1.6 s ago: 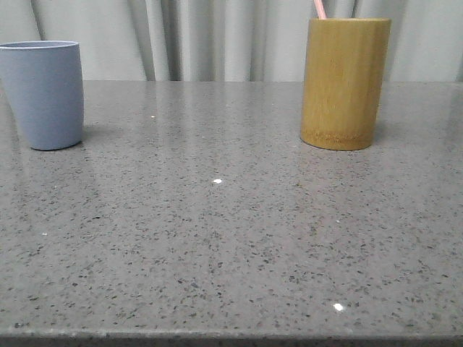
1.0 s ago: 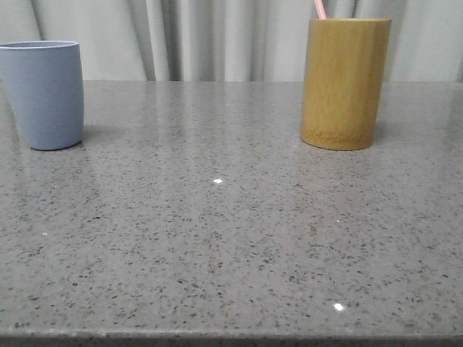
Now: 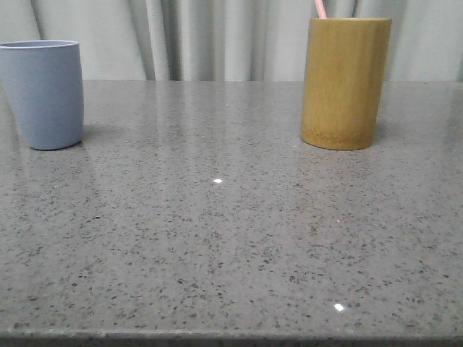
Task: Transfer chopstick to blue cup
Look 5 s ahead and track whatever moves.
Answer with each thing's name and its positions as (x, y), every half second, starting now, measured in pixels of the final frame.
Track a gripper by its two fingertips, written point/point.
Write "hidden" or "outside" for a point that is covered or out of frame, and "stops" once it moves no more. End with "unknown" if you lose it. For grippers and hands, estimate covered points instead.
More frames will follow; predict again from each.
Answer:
blue cup: (43, 94) (43, 94) (43, 94) (43, 94) (43, 94) (43, 94) (43, 92) (84, 87) (181, 82) (184, 86) (188, 89)
black gripper: outside outside outside outside outside (0, 50)/(14, 46) (0, 73)/(15, 69) (41, 72)/(53, 68) (143, 69)/(157, 64) outside outside

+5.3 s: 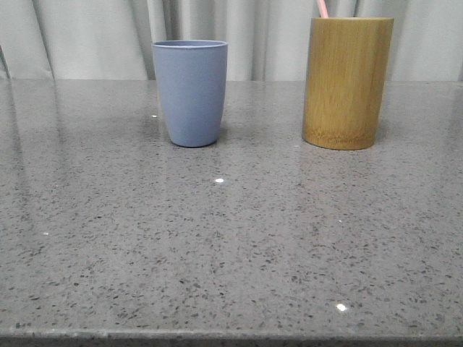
pink chopstick: (331, 48) (331, 48) (331, 48) (331, 48) (333, 45) (344, 31) (354, 17) hidden (197, 1) (188, 26) (182, 42)

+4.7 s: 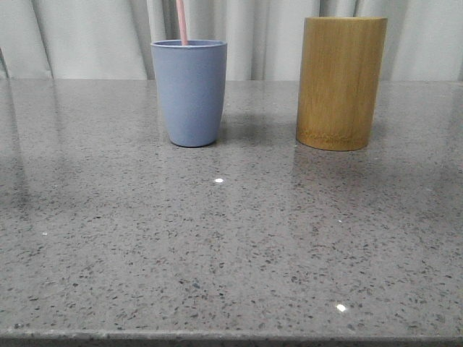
pink chopstick: (184, 39) (181, 44) (178, 48) stops

